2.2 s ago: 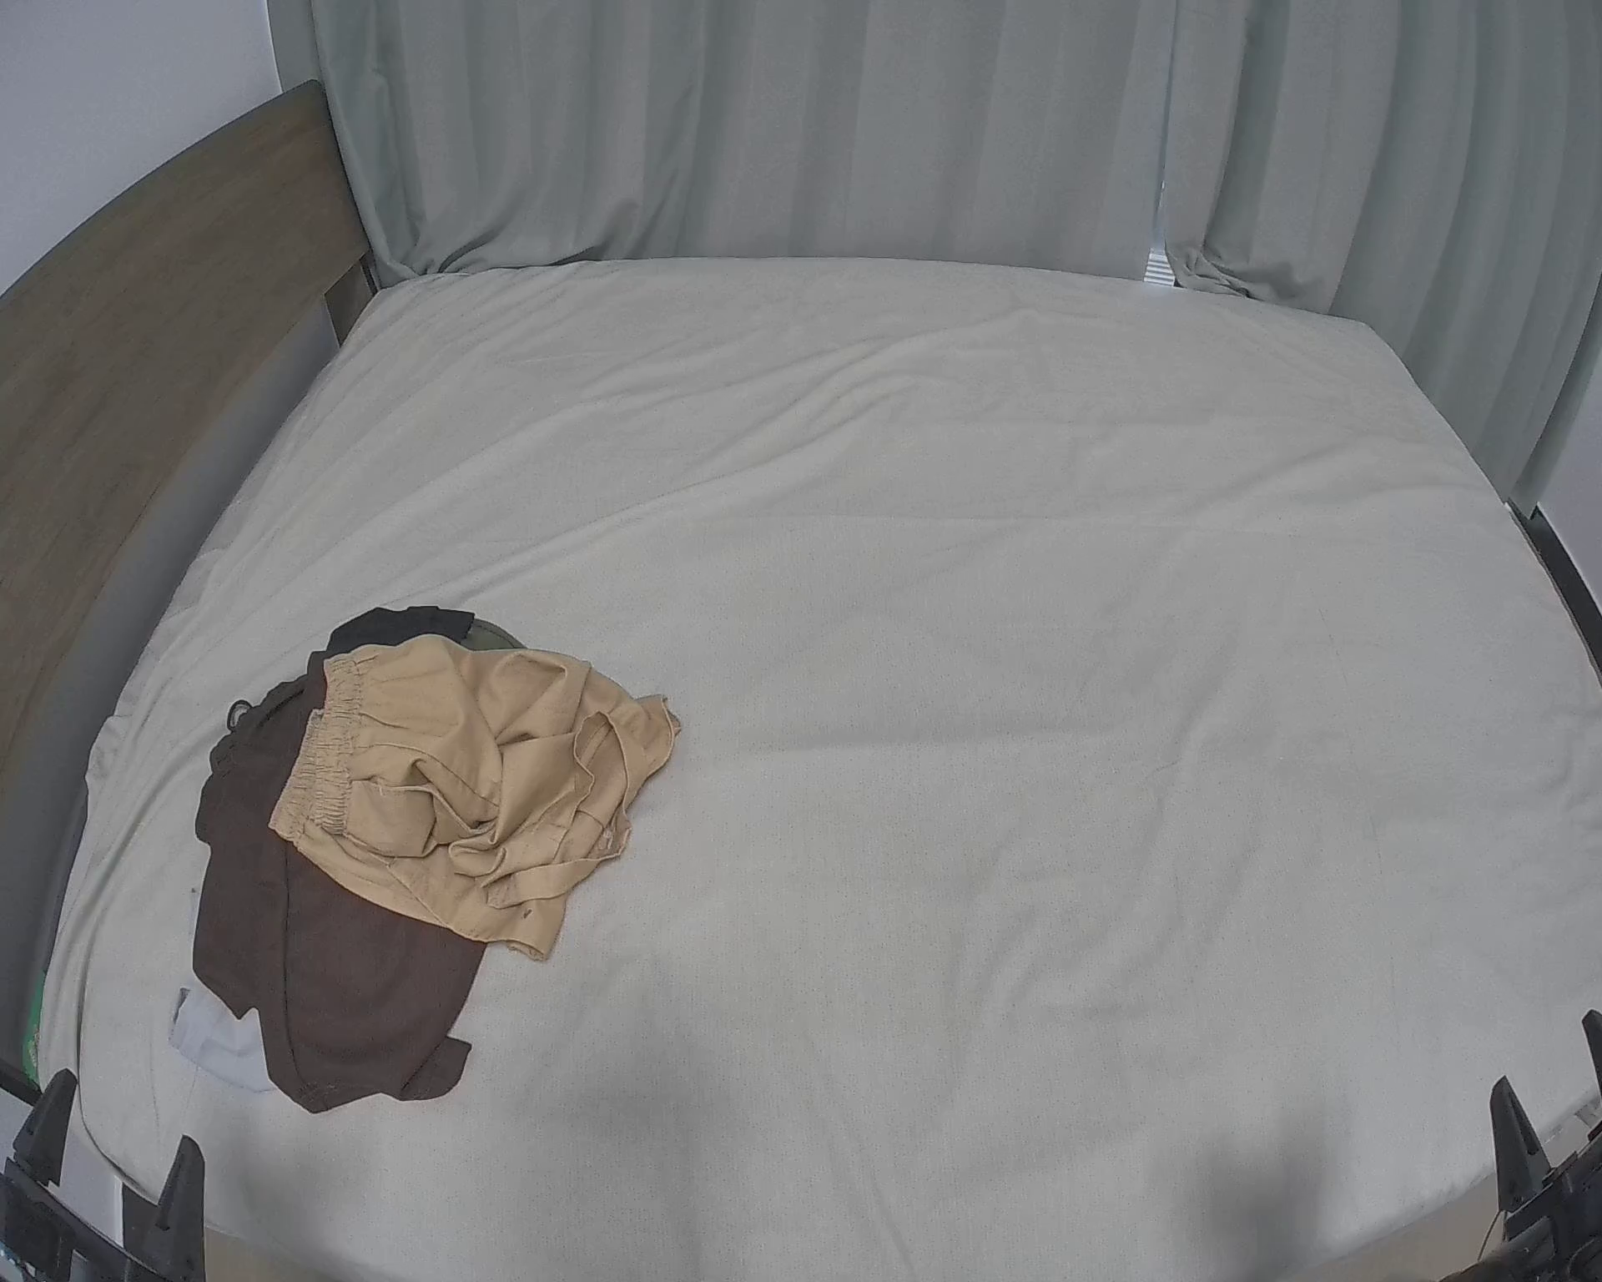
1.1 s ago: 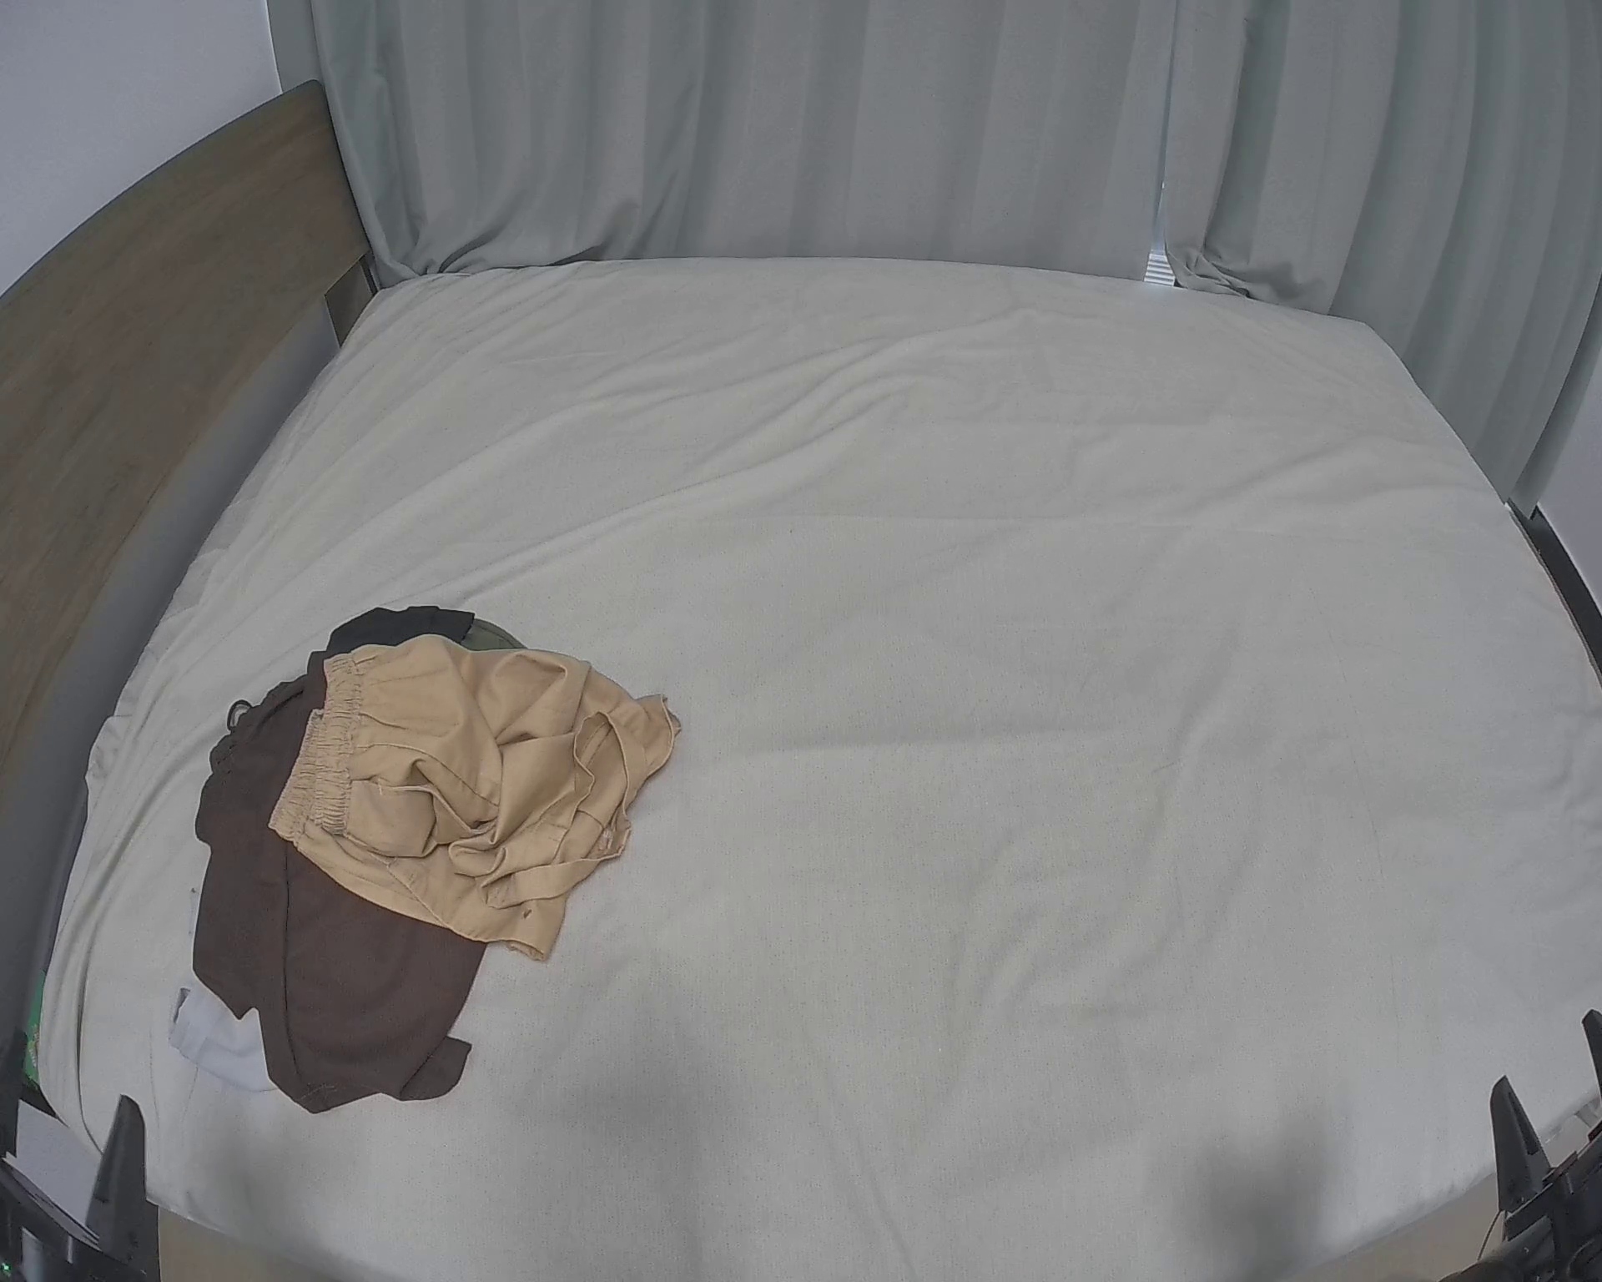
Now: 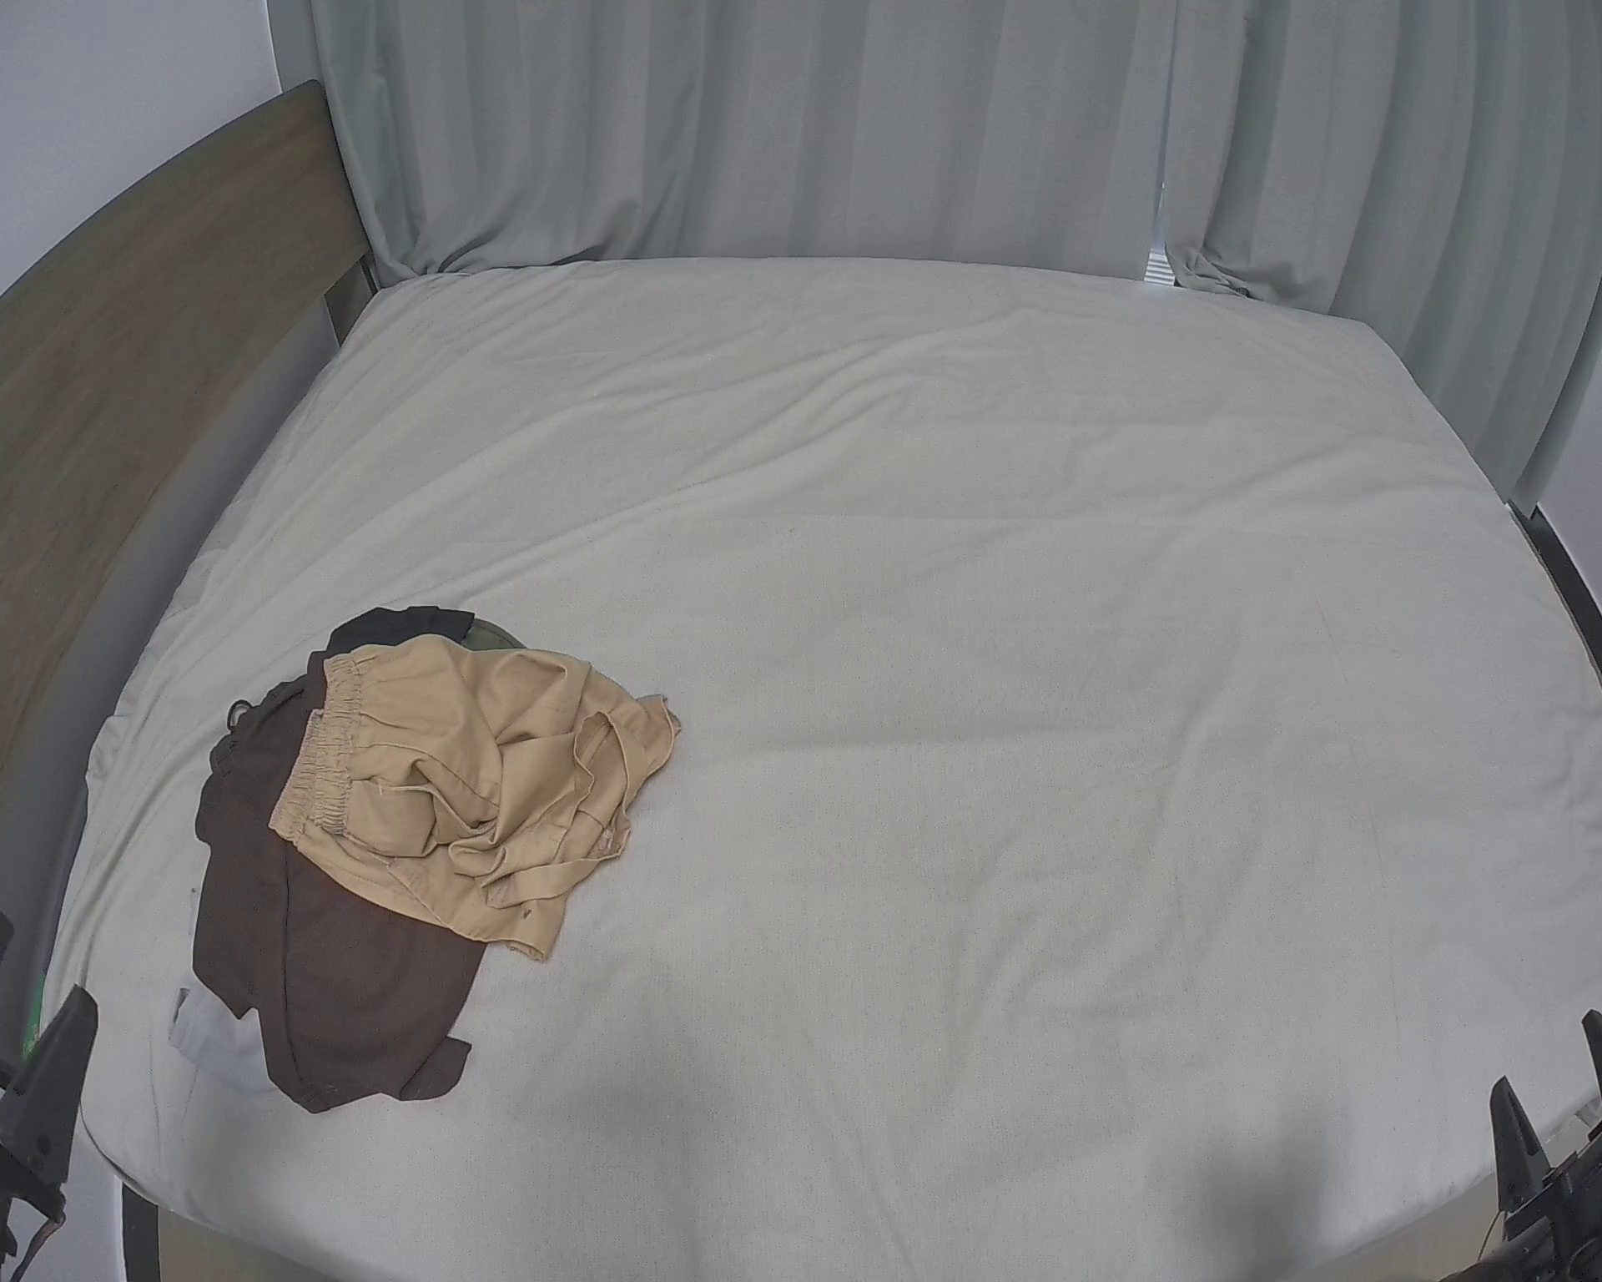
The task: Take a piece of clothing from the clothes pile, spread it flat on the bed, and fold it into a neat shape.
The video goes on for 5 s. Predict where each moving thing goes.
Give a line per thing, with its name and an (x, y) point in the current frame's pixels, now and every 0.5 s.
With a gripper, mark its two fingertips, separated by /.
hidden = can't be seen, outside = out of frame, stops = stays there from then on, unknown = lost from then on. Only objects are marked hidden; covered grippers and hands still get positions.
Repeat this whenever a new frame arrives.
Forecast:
robot's left gripper: (6, 916)/(81, 990) (52, 835)/(115, 903) (120, 787)/(178, 851) (195, 785)/(249, 844) (199, 723)/(233, 748) (238, 696)/(278, 698) (245, 687)/(282, 687) (255, 706)/(291, 701) (269, 725)/(306, 716) (280, 741)/(318, 732) (297, 747)/(335, 738)

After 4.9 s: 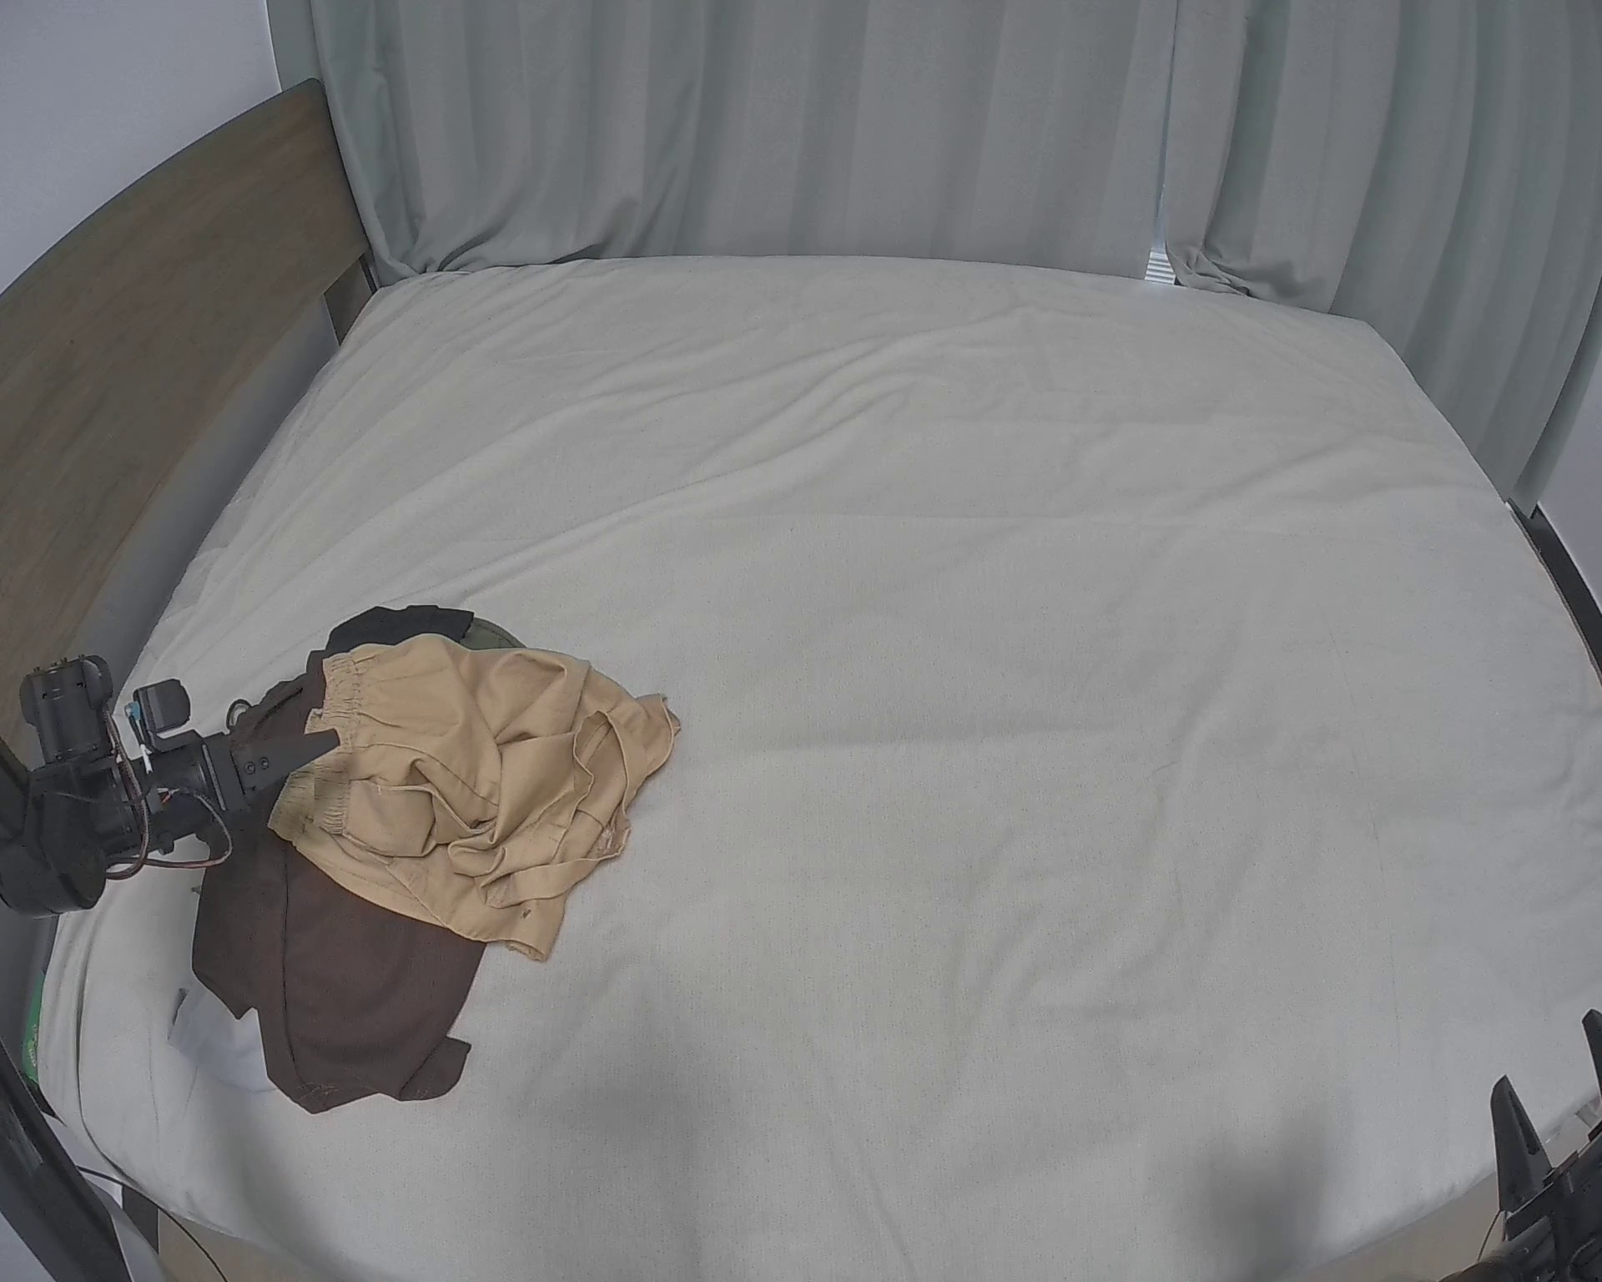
robot's left gripper: (293, 747)/(331, 737) (323, 746)/(362, 740) (350, 754)/(389, 749) (369, 766)/(410, 769) (382, 769)/(390, 769) (382, 768)/(384, 769) (380, 765)/(382, 765) (380, 767)/(382, 767) (397, 777)/(400, 778) (421, 791)/(424, 792) (430, 769)/(432, 768)

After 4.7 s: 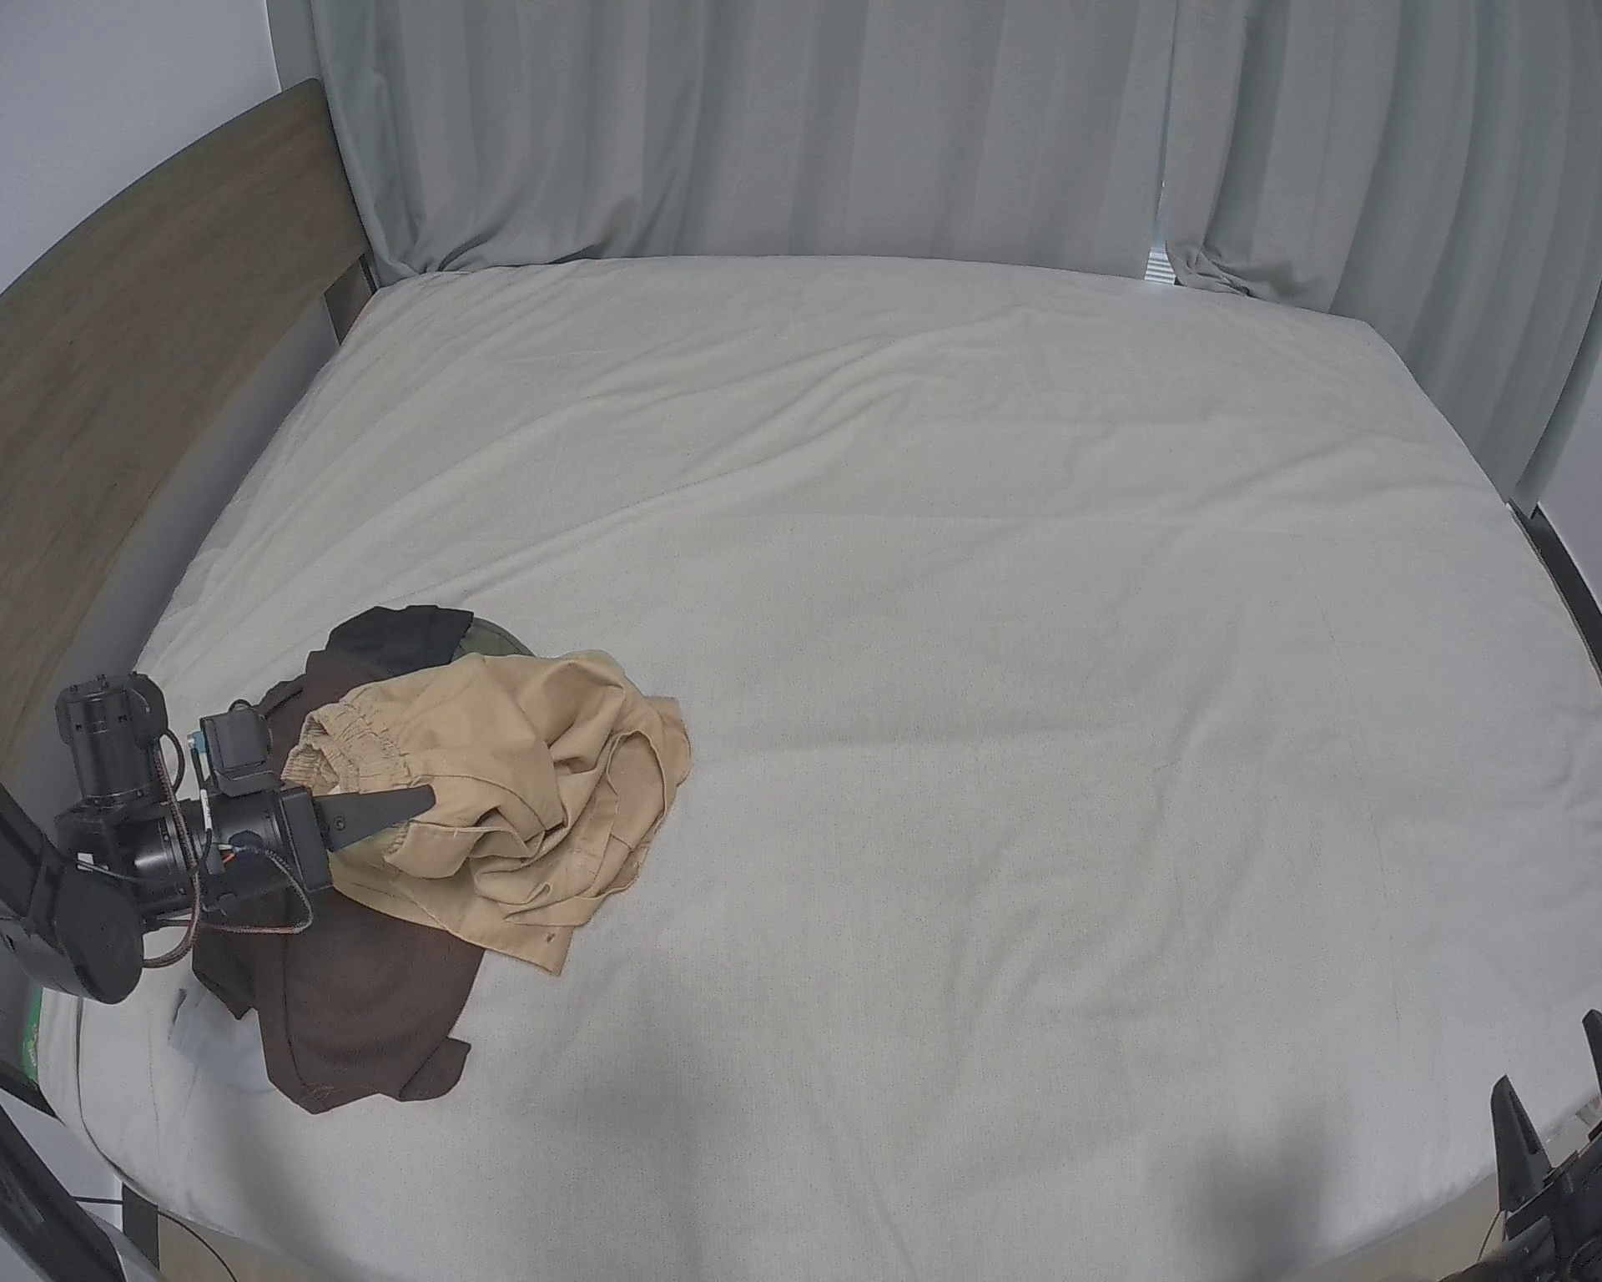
tan drawstring shorts: (491, 801) (496, 794) (506, 786) (540, 777) (605, 771) (692, 766) (776, 766) (854, 795) (943, 846) (1079, 857) (1153, 843)
robot's left gripper: (424, 792)/(426, 792) (434, 715)/(436, 714) (478, 616)/(480, 612) (515, 577)/(517, 571) (551, 530)/(553, 523) (660, 463)/(661, 454) (781, 366)/(782, 354) (953, 422)/(957, 410) (1174, 543)/(1180, 533) (1317, 555)/(1322, 545) (1409, 357)/(1411, 344)

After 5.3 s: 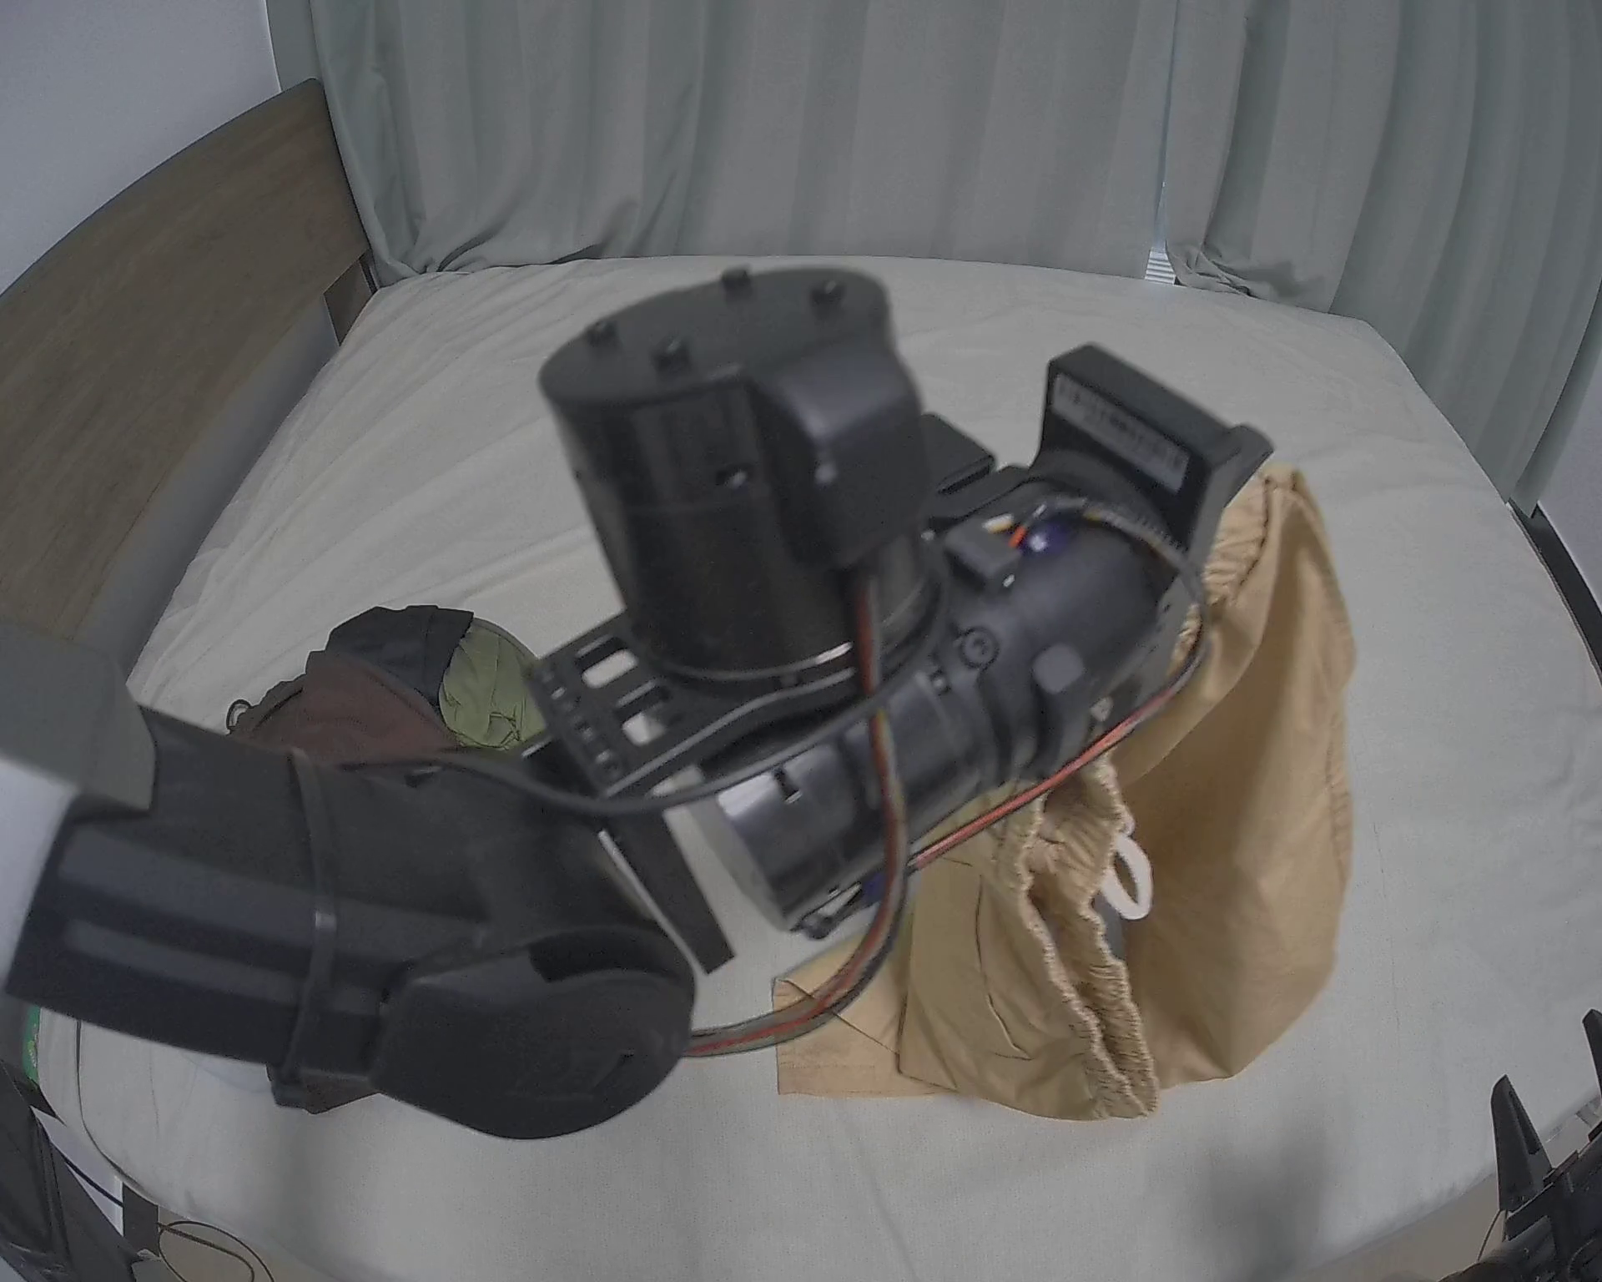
tan drawstring shorts: (1119, 839) (1034, 874) (975, 897) (919, 916) (869, 916) (837, 920) stops
robot's left gripper: (1263, 447)/(1266, 434) (1050, 589)/(1054, 579) (913, 633)/(916, 625) (731, 716)/(734, 712) (616, 734)/(620, 732) (573, 756)/(576, 755) (582, 787)/(586, 786) (581, 786)/(585, 785) (587, 773)/(591, 772) stops
robot's right gripper: (1509, 1071)/(1592, 1010) (1509, 1071)/(1592, 1010) (1509, 1071)/(1592, 1010) (1509, 1071)/(1592, 1010) (1508, 1072)/(1592, 1010) (1508, 1072)/(1592, 1010) (1537, 1048)/outside outside (1593, 899)/(1554, 801) (1581, 930)/(1490, 801) (1371, 773)/(1339, 721)

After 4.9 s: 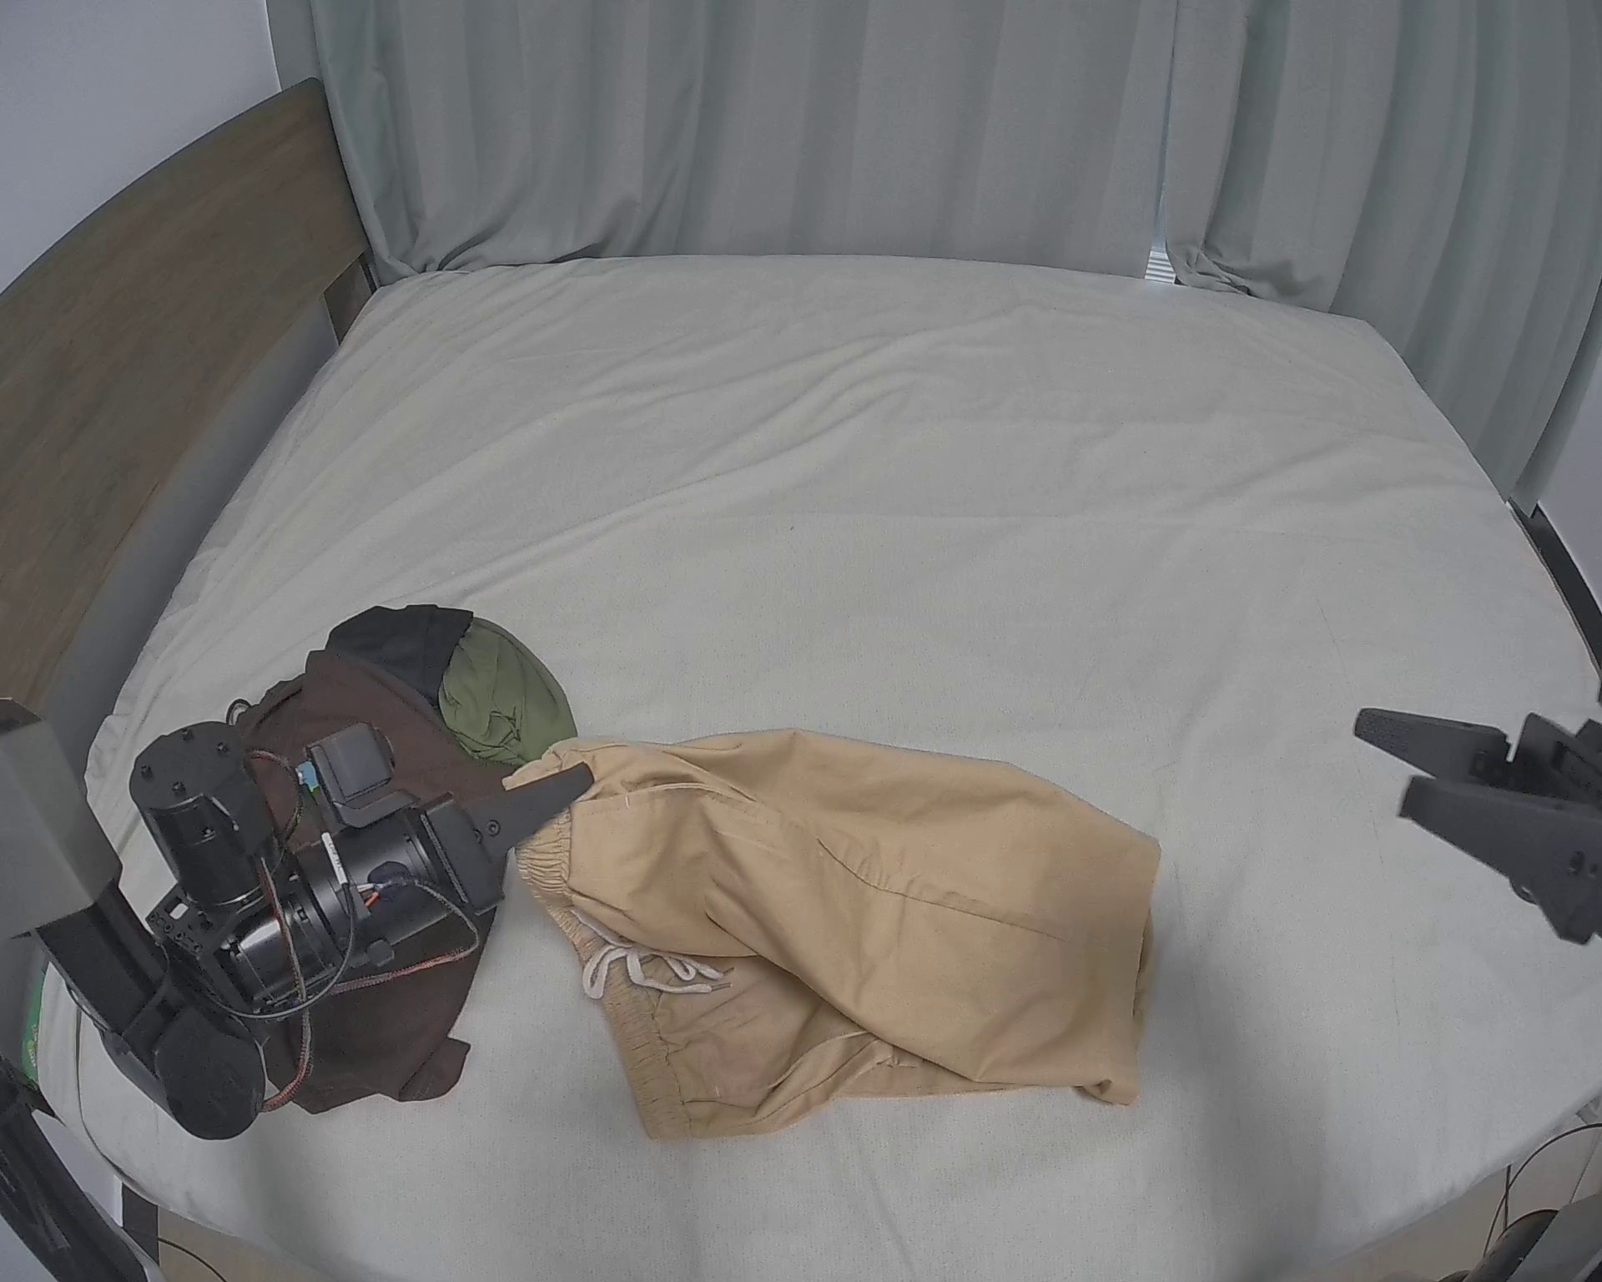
robot's left gripper: (580, 772)/(584, 772) (553, 762)/(556, 762) (543, 772)/(547, 772) stops
robot's right gripper: (1425, 778)/(1374, 708) (1246, 810)/(1253, 788) (1159, 827)/(1190, 817) (1136, 822)/(1170, 833) (1119, 851)/(1157, 863) (1113, 886)/(1155, 901) (1101, 910)/(1147, 927) (1059, 932)/(1109, 946) (1038, 927)/(1089, 937) (1081, 917)/(1083, 918) (1084, 916)/(1088, 918)

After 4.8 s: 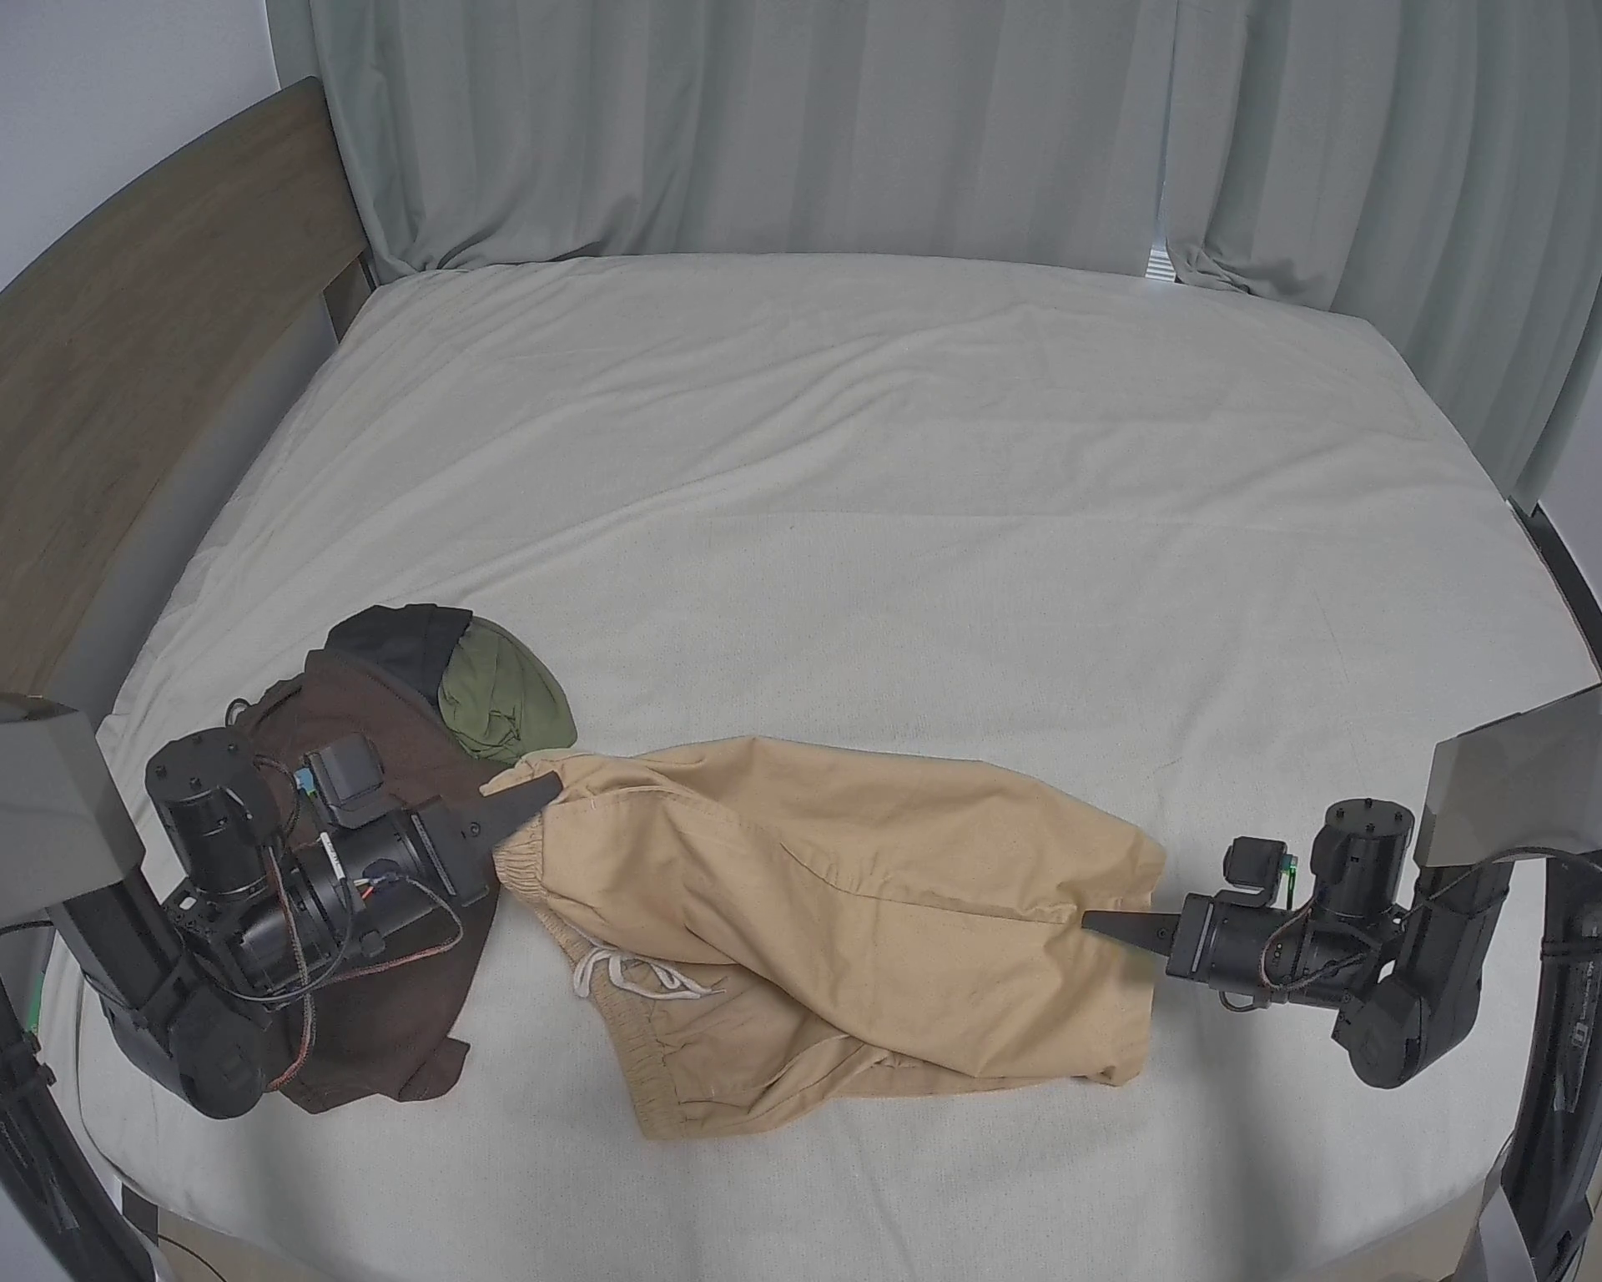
tan drawstring shorts: (834, 922) (831, 924) (831, 922) (826, 909) (829, 890) (833, 870) (840, 856) (843, 846) (846, 838) (847, 832) (850, 824)
robot's left gripper: (550, 780)/(554, 780) (550, 780)/(554, 780) (549, 775)/(553, 775) (553, 742)/(556, 742) (552, 705)/(555, 706) (544, 698)/(548, 701) (533, 693)/(536, 696) (523, 695)/(526, 698) (504, 677)/(507, 680) stops
robot's right gripper: (1088, 912)/(1090, 912) (1046, 917)/(1090, 927) (1064, 929)/(1067, 930) (1082, 885)/(1084, 885) (1096, 828)/(1097, 828) (1125, 765)/(1127, 765) (1151, 716)/(1152, 716) (1170, 673)/(1170, 673) (1189, 645)/(1190, 645) (1208, 628)/(1209, 628) (1219, 596)/(1220, 597)

